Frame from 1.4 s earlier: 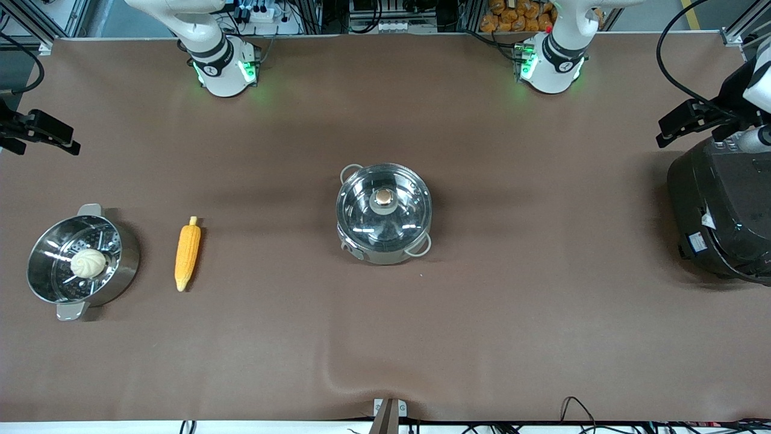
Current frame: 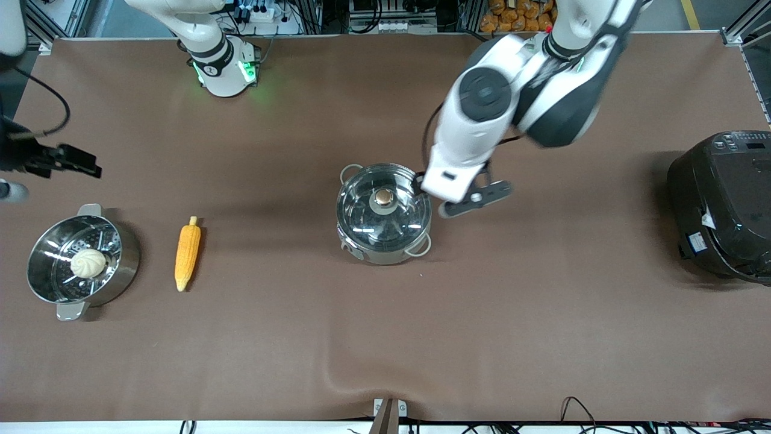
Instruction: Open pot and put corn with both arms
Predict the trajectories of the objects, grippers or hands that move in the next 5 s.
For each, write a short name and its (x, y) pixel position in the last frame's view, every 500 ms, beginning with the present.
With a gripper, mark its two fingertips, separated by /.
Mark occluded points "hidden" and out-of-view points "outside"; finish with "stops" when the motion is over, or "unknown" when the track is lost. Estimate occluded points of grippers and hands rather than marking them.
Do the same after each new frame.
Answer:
glass pot lid: (384, 206) (384, 206) (384, 206) (384, 206) (384, 206) (432, 209) (521, 224) (571, 236) (571, 235) (567, 235) (563, 236)
yellow corn cob: (187, 253) (187, 253) (187, 253) (187, 253) (187, 253) (187, 253) (186, 254) (204, 250) (240, 242) (304, 225) (370, 210)
robot's left gripper: (423, 194)/(461, 180) (382, 209)/(414, 190) (372, 211)/(401, 192) (371, 207)/(393, 193) (374, 205)/(390, 195) (387, 207)/(404, 197) (531, 222)/(553, 214) (583, 243)/(602, 239) (572, 236)/(590, 232) (568, 235)/(584, 231) (561, 236)/(576, 232)
robot's right gripper: (53, 174)/(99, 174) (113, 227)/(151, 227) (133, 245)/(168, 245) (151, 248)/(183, 248) (162, 248)/(193, 246) (169, 246)/(199, 243) (178, 245)/(193, 243) (174, 248)/(186, 246) (212, 238)/(224, 232) (295, 216)/(306, 207) (351, 201)/(361, 192)

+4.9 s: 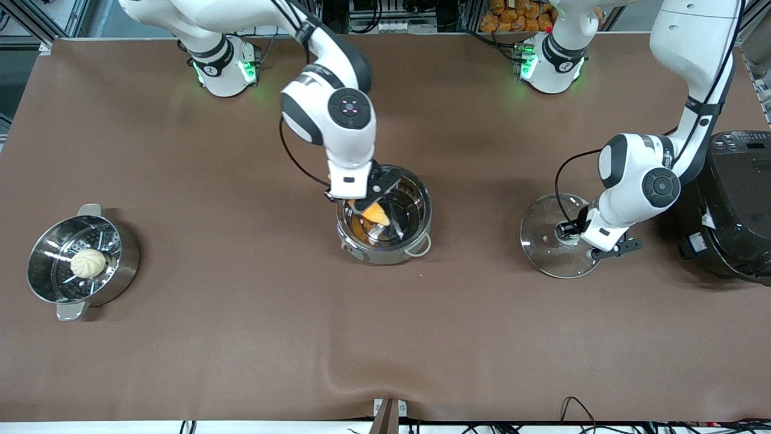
yellow corn cob: (366, 209) (384, 216) (393, 217) (384, 215) stops
robot's left gripper: (561, 235)/(577, 231) (560, 242)/(585, 237) (598, 244)/(638, 238) (633, 219)/(682, 212) (653, 196)/(703, 187) (656, 192)/(704, 184) (637, 185)/(685, 178) (642, 183)/(689, 175) (647, 179)/(694, 170) (648, 176)/(696, 167) (652, 173)/(700, 163)
robot's right gripper: (344, 199)/(354, 190) (365, 210)/(375, 201) (375, 209)/(384, 201) (356, 215)/(383, 197) (292, 230)/(328, 214) (218, 243)/(259, 232) (133, 231)/(176, 218) (53, 176)/(103, 170) (25, 151)/(75, 149) (53, 152)/(101, 151) (38, 152)/(88, 151)

